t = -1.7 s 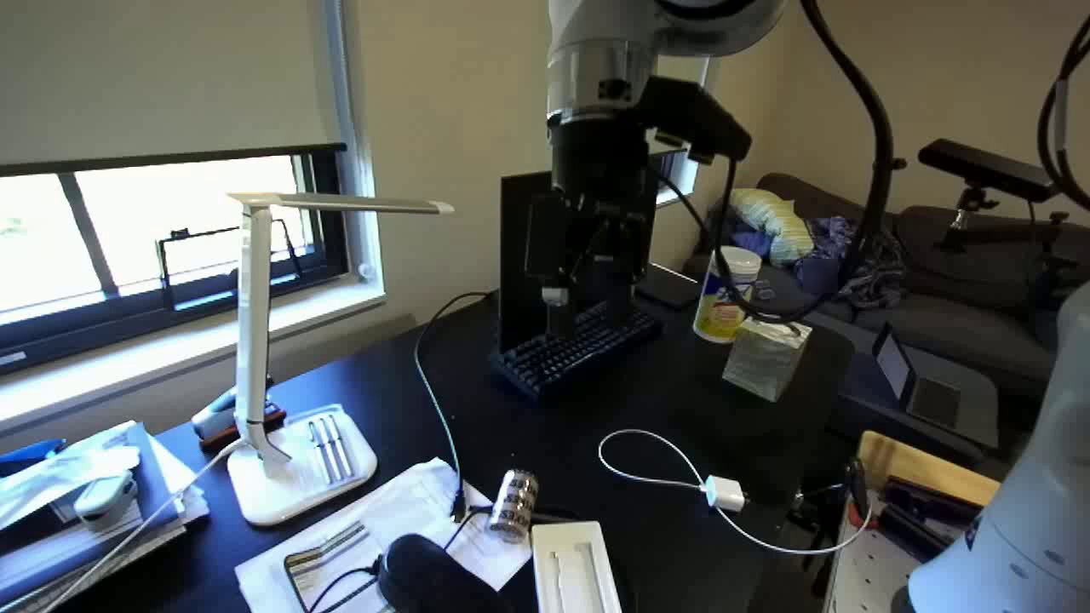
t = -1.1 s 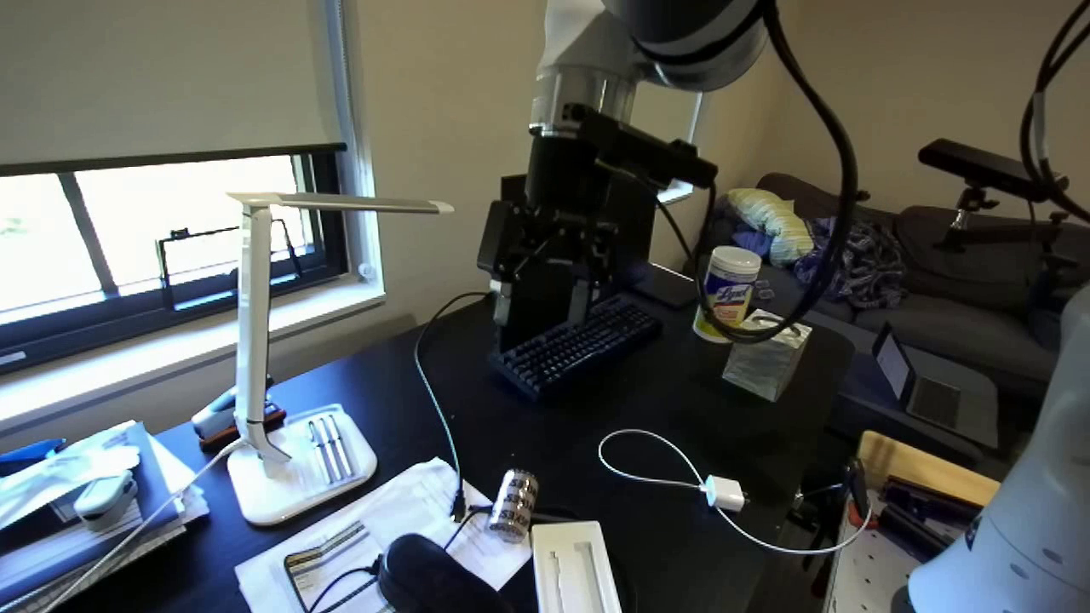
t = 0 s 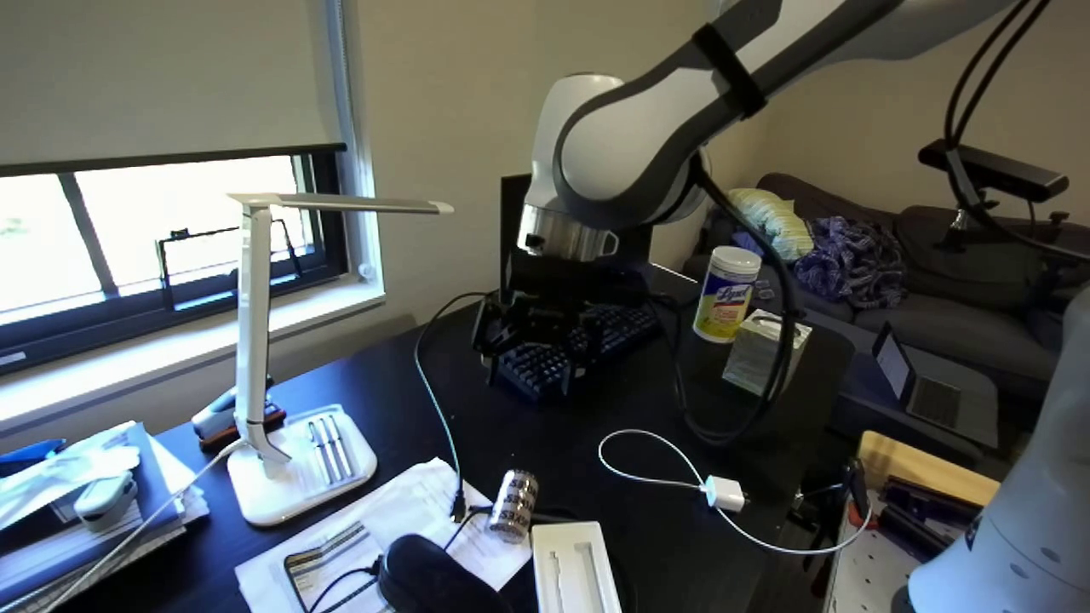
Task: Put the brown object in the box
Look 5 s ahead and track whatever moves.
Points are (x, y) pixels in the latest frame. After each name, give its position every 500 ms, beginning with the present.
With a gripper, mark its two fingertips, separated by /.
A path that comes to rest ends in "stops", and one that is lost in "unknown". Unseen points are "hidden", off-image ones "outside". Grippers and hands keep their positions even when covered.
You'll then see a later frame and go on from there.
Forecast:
brown striped cylindrical jar: (513, 506) (513, 506) hidden hidden hidden (480, 509) (517, 462) (591, 392) (664, 327) (663, 327) (703, 300)
black robot gripper: (490, 385)/(565, 395) (506, 450)/(586, 444) (494, 469)/(574, 467) (479, 485)/(559, 488) (469, 499)/(542, 506) (466, 498)/(513, 508) (499, 449)/(543, 459) (573, 378)/(616, 388) (647, 314)/(688, 324) (645, 314)/(689, 324) (686, 291)/(725, 301)

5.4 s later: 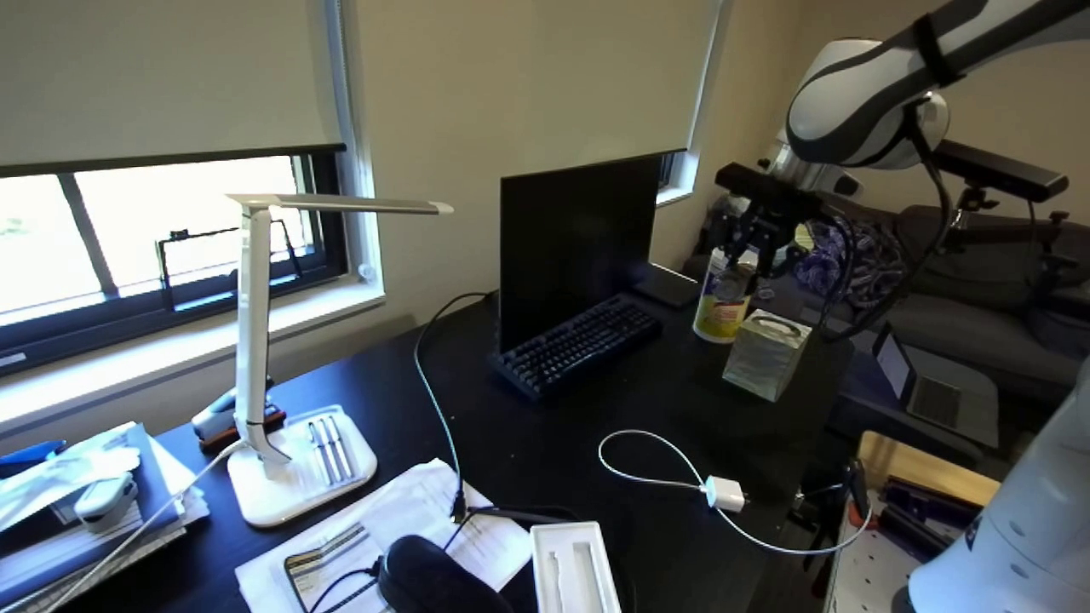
brown striped cylindrical jar: (734, 279) (749, 267) (749, 270) (768, 288) (783, 307) (785, 314) stops
black robot gripper: (719, 272)/(754, 283) (737, 260)/(767, 274) (737, 263)/(766, 278) (756, 280)/(785, 295) (771, 299)/(799, 313) (772, 305)/(803, 321) (766, 298)/(799, 316) (759, 282)/(792, 303) (749, 258)/(786, 281) (731, 258)/(780, 284) (715, 287)/(776, 314)

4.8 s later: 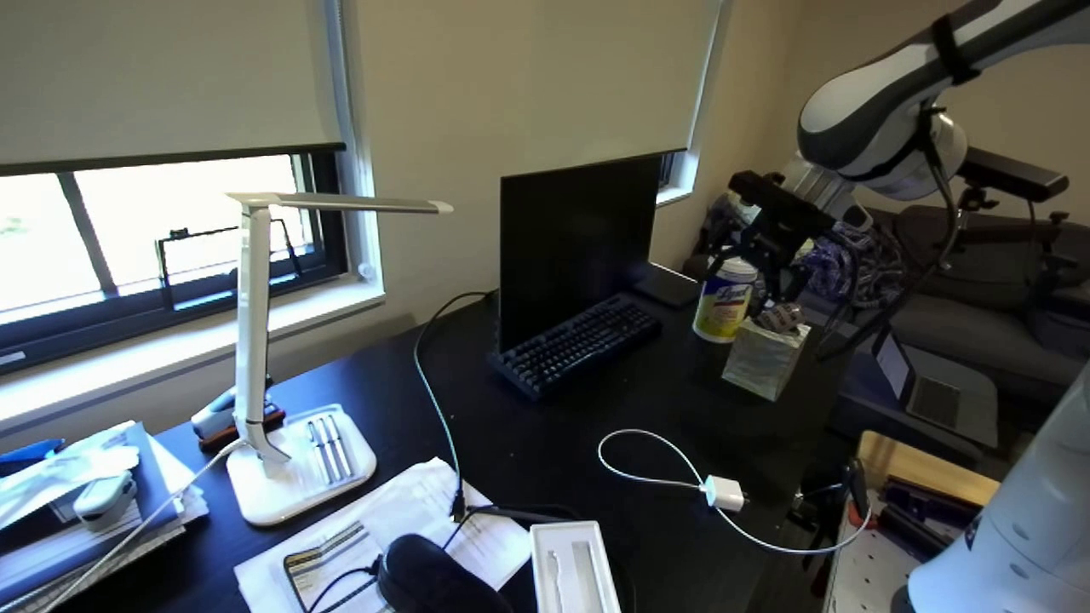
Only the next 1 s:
black robot gripper: (715, 283)/(777, 310) (714, 295)/(774, 320) (712, 307)/(772, 331)

